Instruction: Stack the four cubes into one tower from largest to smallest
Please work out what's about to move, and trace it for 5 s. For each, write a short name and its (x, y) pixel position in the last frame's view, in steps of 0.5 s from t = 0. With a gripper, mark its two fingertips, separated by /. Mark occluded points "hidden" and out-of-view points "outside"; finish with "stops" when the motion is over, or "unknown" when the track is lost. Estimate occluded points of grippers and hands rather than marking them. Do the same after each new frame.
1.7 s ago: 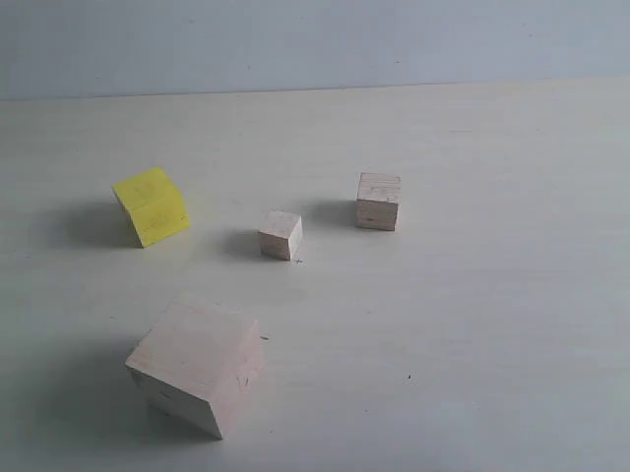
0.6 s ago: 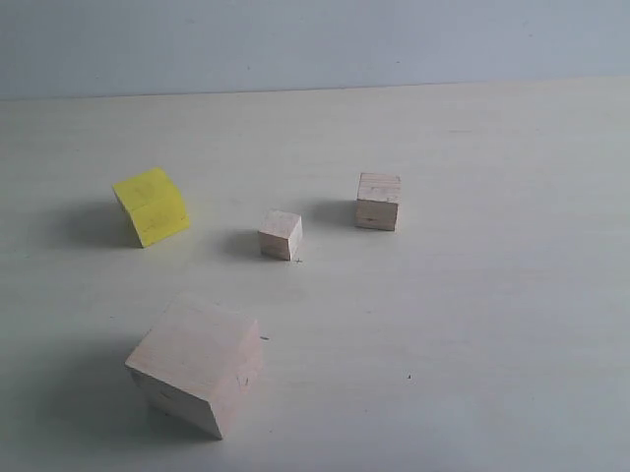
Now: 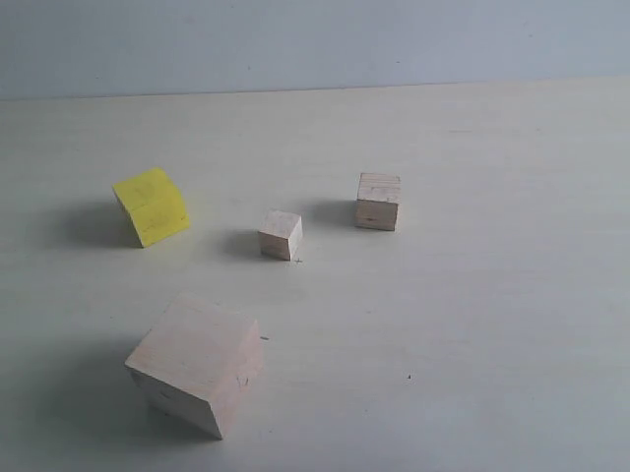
large wooden cube: (197, 366) (197, 366) (197, 366) (197, 366) (197, 366) (197, 366) (197, 366) (206, 353) (227, 324) (262, 267) (282, 234)
robot's left gripper: outside outside outside outside (36, 242)/(36, 243) (67, 268)/(67, 268) (98, 431)/(99, 431) (146, 469)/(147, 469) (211, 401)/(212, 401) (273, 309)/(274, 309) (307, 269)/(307, 269)
robot's right gripper: outside outside outside outside (589, 198)/(589, 198) (587, 176)/(587, 176) (577, 172)/(577, 172) (575, 167)/(576, 167) (583, 139)/(583, 139) (586, 132)/(586, 132) (584, 141)/(585, 141)

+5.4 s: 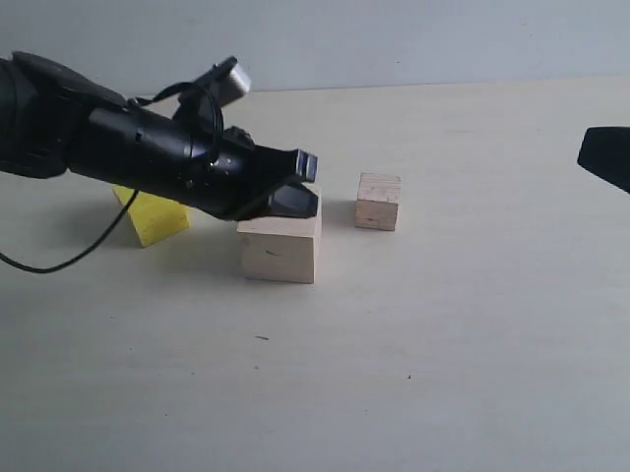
large wooden cube: (282, 234) (282, 234) (282, 234) (313, 241) (334, 245) stops
smallest wooden cube: hidden hidden hidden hidden hidden hidden hidden (279, 181) (276, 182) (262, 188) (237, 203)
robot's left gripper: (316, 215)/(317, 215) (224, 206)/(224, 206) (219, 224)/(219, 224) (289, 229)/(290, 229) (303, 225)/(304, 225) (308, 216)/(309, 216) (300, 185)/(301, 185) (333, 138)/(333, 138) (322, 155)/(322, 155) (290, 161)/(290, 161) (264, 178)/(264, 178)
robot's right gripper: (583, 145)/(583, 145) (582, 152)/(582, 152) (581, 155)/(582, 155) (581, 158)/(581, 158) (580, 166)/(581, 166) (579, 174)/(580, 174) stops

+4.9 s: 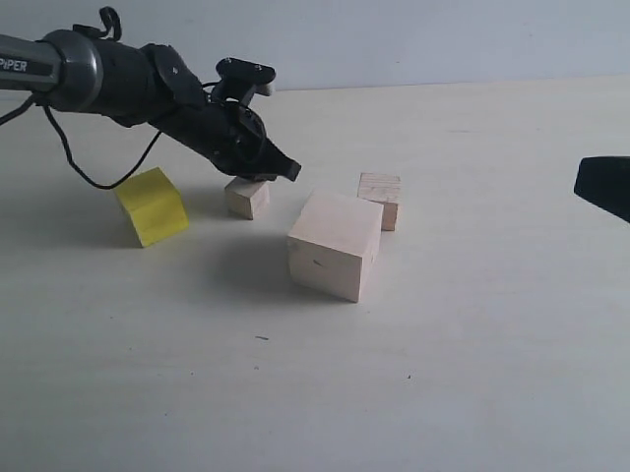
large wooden cube: (335, 244) (335, 244) (335, 244) (335, 244) (335, 244) (312, 243) (295, 242) (290, 241) (283, 236) (279, 224) (282, 227)
smallest wooden cube: (247, 197) (198, 228) (172, 239) (161, 244) stops
yellow cube: (151, 206) (149, 206) (137, 203) stops
robot's left gripper: (272, 175)/(273, 175) (229, 202)/(229, 202) (185, 210)/(185, 210) (222, 167)/(222, 167) (196, 142)/(197, 142) (158, 175)/(159, 175) (196, 203)/(196, 203) (229, 239)/(229, 239) (243, 237)/(243, 237) stops
robot's right gripper: (579, 177)/(579, 177) (579, 177)/(579, 177) (575, 192)/(576, 192) (542, 208)/(542, 208) (406, 238)/(407, 238) (352, 238)/(352, 238) (339, 243)/(339, 243) (339, 265)/(339, 265) (325, 248)/(326, 248) (314, 219)/(314, 219) (318, 224)/(318, 224)

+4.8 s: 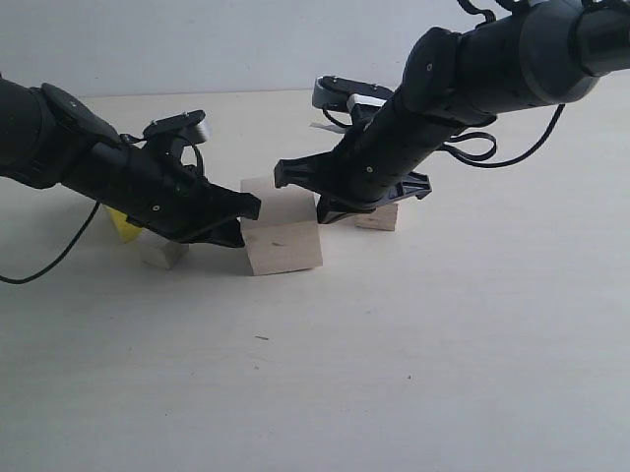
yellow cube: (132, 203) (132, 203) (132, 203) (132, 203) (132, 203) (132, 203) (132, 203) (132, 203) (132, 203) (134, 204) (129, 175)
robot's left gripper: (246, 239)/(247, 239) (248, 242)/(249, 242) (245, 242)/(246, 242) (189, 202)/(190, 201) (129, 106)/(130, 106) (104, 110)/(104, 111) (94, 107)/(131, 158) (107, 133)/(142, 180) (112, 154)/(146, 199) (118, 177)/(150, 221) (109, 166)/(136, 205)
robot's right gripper: (317, 220)/(317, 221) (323, 230)/(323, 230) (326, 223)/(326, 223) (344, 152)/(344, 152) (444, 136)/(445, 136) (522, 171)/(523, 171) (535, 198)/(535, 198) (532, 203)/(532, 203) (533, 206)/(533, 206) (534, 212)/(535, 212) (535, 215)/(536, 215)

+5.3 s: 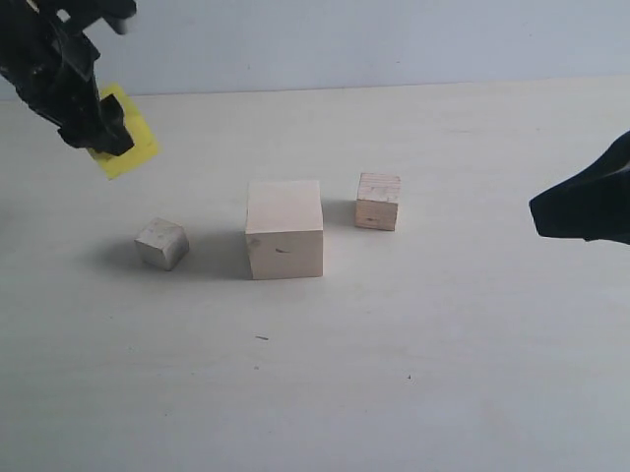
yellow cube: (119, 132) (188, 118) (238, 151) (267, 169) (271, 176) (273, 179) (273, 181) (275, 182) (277, 182) (281, 185) (285, 188)
robot's left gripper: (100, 107)/(131, 149) (182, 89)/(192, 142) (236, 120)/(240, 168) (265, 139)/(265, 186) (271, 147)/(272, 194) (272, 152)/(273, 198) (273, 153)/(273, 200) (281, 150)/(282, 196) (273, 153)/(276, 198) (279, 153)/(284, 202) (277, 152)/(281, 204)
robot's right gripper: (535, 215)/(536, 215) (535, 215)/(536, 215) (535, 215)/(536, 215) (535, 214)/(535, 214) (524, 247)/(524, 247) stops

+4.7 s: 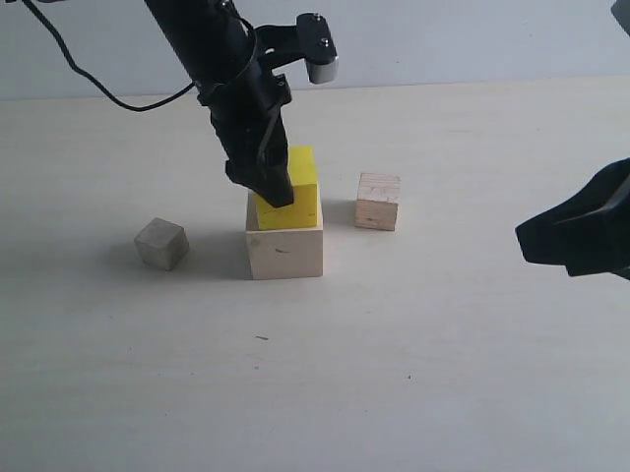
robot's left gripper: (280, 152)/(285, 203) (274, 151)/(278, 203) (269, 151)/(272, 203) (270, 151)/(273, 203) (269, 151)/(274, 202) (269, 150)/(275, 203) (251, 79)/(257, 120) outside outside outside outside
robot's right gripper: (521, 243)/(522, 243) (521, 243)/(522, 243) (521, 243)/(522, 243) (521, 243)/(522, 243) (521, 243)/(522, 243) (521, 243)/(522, 243) (522, 244)/(522, 244) (507, 153)/(507, 153) (509, 145)/(509, 145) (457, 144)/(458, 144) (422, 90)/(422, 90)

